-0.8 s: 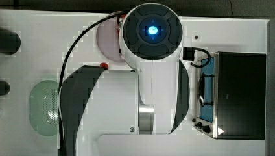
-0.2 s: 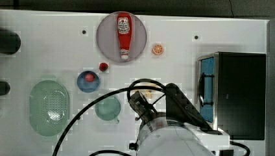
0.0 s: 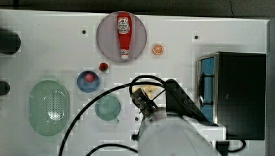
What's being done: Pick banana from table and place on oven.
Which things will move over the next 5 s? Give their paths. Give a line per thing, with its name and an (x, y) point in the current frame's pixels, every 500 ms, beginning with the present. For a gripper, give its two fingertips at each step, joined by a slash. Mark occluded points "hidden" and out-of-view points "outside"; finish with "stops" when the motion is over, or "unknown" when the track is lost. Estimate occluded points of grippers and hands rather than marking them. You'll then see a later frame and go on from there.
peeled yellow toy banana: (145, 90) (145, 90) (145, 90) (145, 90) (145, 90) (146, 90) hidden (174, 76) (218, 88) hidden hidden
gripper: (165, 125)/(144, 98) (158, 97)/(144, 79) (154, 98)/(142, 83) (153, 101)/(143, 88) (150, 97)/(142, 88) (147, 93)/(142, 87) (149, 96)/(143, 88) (173, 87)/(165, 75) (229, 98)/(222, 88) (253, 111)/(245, 103) (257, 102)/(238, 89)

